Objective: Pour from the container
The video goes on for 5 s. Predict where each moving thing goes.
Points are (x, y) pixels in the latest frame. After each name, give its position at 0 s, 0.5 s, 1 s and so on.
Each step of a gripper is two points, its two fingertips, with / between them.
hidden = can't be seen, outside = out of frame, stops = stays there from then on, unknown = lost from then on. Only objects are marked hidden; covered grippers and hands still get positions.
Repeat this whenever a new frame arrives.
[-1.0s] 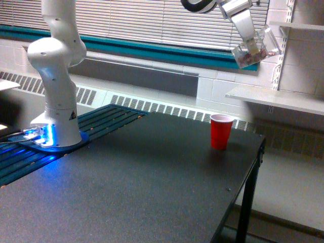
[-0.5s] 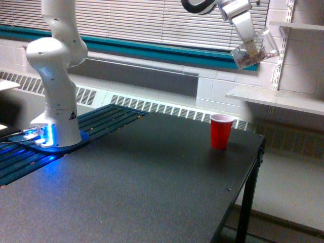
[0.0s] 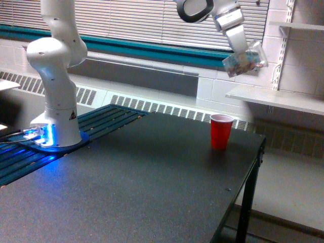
clear plastic cup: (246, 59) (233, 71) (222, 79) (211, 88) (204, 91) (202, 95) (204, 97) stops
gripper: (244, 65)/(244, 64) (230, 77)/(230, 76) (222, 85)/(221, 84) (209, 93)/(209, 92) (202, 95)/(201, 94) (200, 98)/(200, 97) (202, 101)/(201, 100) (202, 102)/(202, 101) (204, 104)/(203, 103) (204, 104)/(203, 102) (204, 100)/(203, 99)

